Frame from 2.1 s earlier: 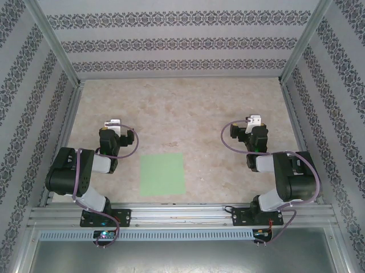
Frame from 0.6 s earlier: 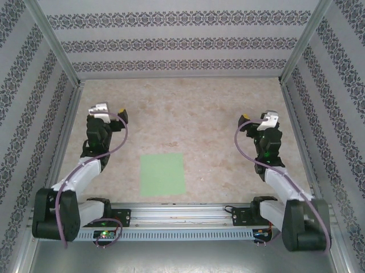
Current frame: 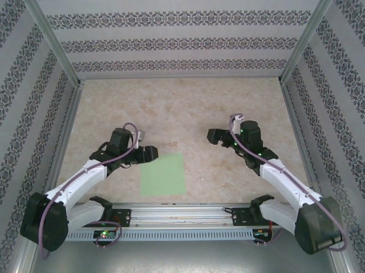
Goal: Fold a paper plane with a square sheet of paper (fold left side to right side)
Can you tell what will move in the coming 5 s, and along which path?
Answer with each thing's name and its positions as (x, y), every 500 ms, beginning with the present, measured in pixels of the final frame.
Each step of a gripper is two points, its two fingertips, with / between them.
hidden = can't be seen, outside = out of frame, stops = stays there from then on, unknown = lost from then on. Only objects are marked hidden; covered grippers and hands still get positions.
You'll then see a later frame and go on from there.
green paper sheet: (163, 174) (163, 174) (173, 161) (181, 149) (182, 146) (183, 146) (183, 144) (181, 145) (182, 141) (189, 128) (190, 118)
robot's left gripper: (149, 155)/(158, 154) (160, 173)/(165, 172) (170, 163)/(173, 162) (181, 146)/(185, 145) (176, 146)/(181, 145) (173, 152)/(176, 152) (173, 153)/(176, 152) (175, 152)/(178, 151) (164, 143)/(174, 141) (155, 128)/(166, 129) (167, 116)/(171, 122)
robot's right gripper: (209, 131)/(225, 132) (199, 137)/(215, 138) (201, 138)/(218, 139) (204, 137)/(220, 139) (190, 130)/(207, 131) (184, 135)/(201, 133) (181, 139)/(197, 136) (181, 141)/(192, 140) (183, 140)/(189, 140) (190, 122)/(192, 122) (187, 118)/(188, 118)

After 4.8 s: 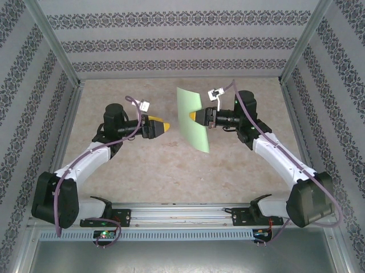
green paper sheet: (192, 118) (189, 118) (185, 118) (185, 129) (176, 146) (176, 146) (181, 147) stops
robot's left gripper: (163, 121)/(169, 126) (170, 115)/(170, 122) (169, 118)/(169, 118) (169, 129)/(169, 129) (163, 144)/(163, 144) (162, 144)/(163, 144) (165, 143)/(170, 142) (174, 144)/(179, 143) (179, 144)/(181, 144) (182, 145)/(182, 145) (182, 145)/(182, 145)
robot's right gripper: (190, 116)/(191, 115) (183, 120)/(184, 119) (189, 114)/(191, 112) (207, 113)/(217, 114) (197, 134)/(200, 135) (190, 141)/(191, 141) (192, 145)/(192, 145) (191, 145)/(191, 145) (189, 144)/(189, 145) (190, 135)/(194, 137) (183, 139)/(187, 141)

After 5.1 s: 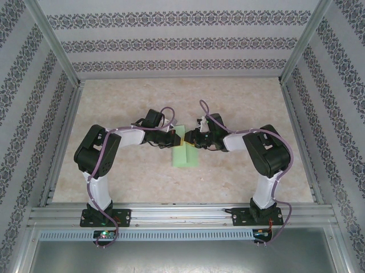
robot's left gripper: (182, 145)/(182, 145) (177, 138)/(183, 138) (172, 143)/(181, 142) (177, 146)/(185, 145) stops
robot's right gripper: (183, 140)/(185, 141) (185, 140)/(185, 140) (190, 140)/(191, 141) (193, 142)/(193, 142) (193, 141)/(196, 143) (204, 138)/(209, 140) (205, 139)/(211, 141) (204, 140)/(209, 142) (203, 142)/(209, 144) (202, 144)/(207, 146) (200, 144)/(206, 147)

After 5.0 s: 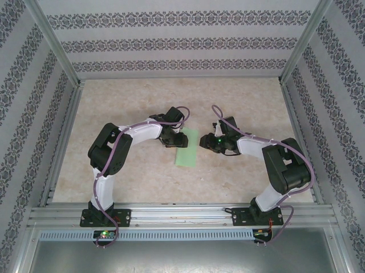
robot's left gripper: (177, 147)/(185, 147) (177, 147)/(185, 147) (177, 147)/(185, 147) (177, 147)/(185, 147) (175, 144)/(183, 144) (184, 148)/(186, 148) (179, 152)/(180, 151) (174, 149)/(174, 149) (180, 148)/(180, 148) (180, 151)/(180, 151) (180, 151)/(180, 151)
robot's right gripper: (200, 144)/(206, 147) (198, 144)/(203, 147) (191, 145)/(191, 145) (191, 148)/(191, 149) (191, 149)/(192, 149) (191, 149)/(192, 149) (192, 149)/(192, 149) (192, 149)/(192, 149) (192, 149)/(192, 149) (192, 148)/(192, 149) (190, 145)/(190, 145)

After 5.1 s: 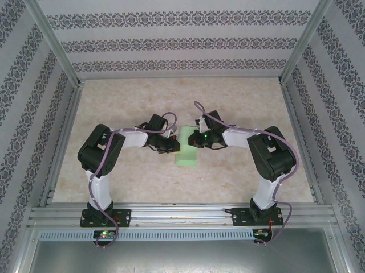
robot's left gripper: (180, 151)/(180, 151) (180, 151)/(180, 151) (179, 152)/(179, 151) (176, 160)/(176, 160) (174, 164)/(174, 163) (178, 160)/(178, 160) (178, 162)/(178, 162) (176, 167)/(176, 167) (179, 161)/(180, 161) (178, 166)/(178, 166) (175, 171)/(175, 171)
robot's right gripper: (188, 143)/(189, 144) (180, 138)/(181, 138) stops

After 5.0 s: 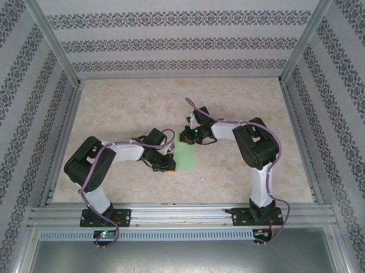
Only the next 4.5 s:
robot's left gripper: (175, 171)/(175, 171) (183, 158)/(183, 158) (182, 159)/(182, 159) (182, 159)/(182, 159) (182, 159)/(182, 159) (182, 158)/(182, 158) (182, 153)/(183, 153) (183, 149)/(183, 148) (181, 148)/(181, 148) (174, 143)/(174, 143)
robot's right gripper: (180, 141)/(181, 141) (180, 141)/(181, 141) (180, 140)/(181, 140) (188, 133)/(189, 134) (184, 156)/(185, 156) stops

